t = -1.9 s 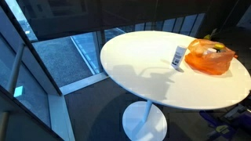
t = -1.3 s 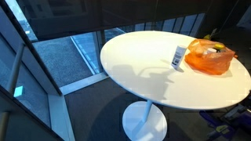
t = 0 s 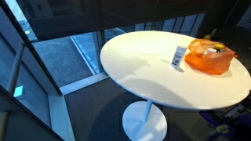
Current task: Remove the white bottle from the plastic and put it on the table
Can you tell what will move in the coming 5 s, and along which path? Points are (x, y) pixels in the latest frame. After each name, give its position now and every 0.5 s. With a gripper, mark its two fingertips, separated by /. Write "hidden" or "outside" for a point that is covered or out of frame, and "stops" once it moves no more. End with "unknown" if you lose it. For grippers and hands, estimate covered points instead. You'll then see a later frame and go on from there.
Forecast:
gripper: outside outside (220, 5)/(204, 6) (220, 6)/(203, 8) (220, 9)/(203, 10) (215, 21)/(200, 22) (217, 31)/(203, 33) (224, 39)/(211, 42) (223, 47)/(212, 50) (220, 49)/(210, 53) (216, 49)/(206, 53)

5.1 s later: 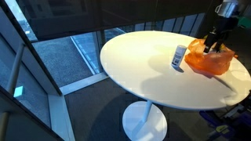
white bottle with colorful label: (207, 58) (207, 58) (207, 58) (207, 59) (207, 59) (207, 54) (203, 43) (194, 37) (185, 39) (179, 47) (175, 52)
gripper: (216, 49)/(206, 53) (215, 49)/(204, 52) (217, 49)/(204, 51) (219, 51)/(205, 53) (217, 53)/(206, 54) (214, 49)/(208, 50) (213, 38)/(206, 38) (202, 28)/(195, 28) (191, 34)/(184, 35) (184, 41)/(178, 42) (184, 44)/(177, 45)

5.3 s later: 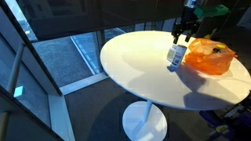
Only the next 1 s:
gripper: (186, 42)/(175, 43) (191, 31)/(179, 33) (205, 14)/(195, 16)

